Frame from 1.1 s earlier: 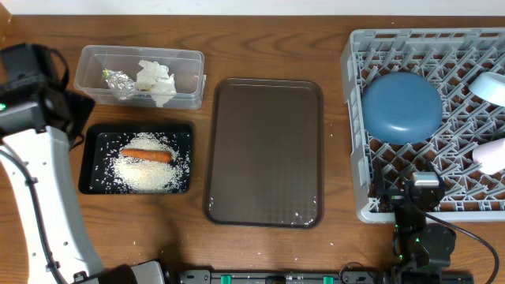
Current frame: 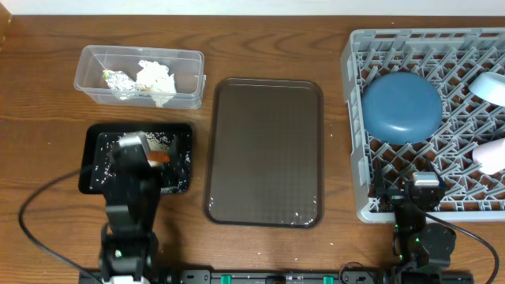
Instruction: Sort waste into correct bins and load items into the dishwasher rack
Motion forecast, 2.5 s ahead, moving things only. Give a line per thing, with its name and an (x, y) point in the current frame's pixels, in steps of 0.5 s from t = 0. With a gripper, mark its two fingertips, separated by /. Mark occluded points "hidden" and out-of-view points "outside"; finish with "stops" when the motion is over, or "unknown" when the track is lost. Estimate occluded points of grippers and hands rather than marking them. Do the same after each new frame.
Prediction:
robot's left gripper: (138, 146)/(177, 140) (146, 163)/(184, 160) (135, 163)/(175, 159) stops

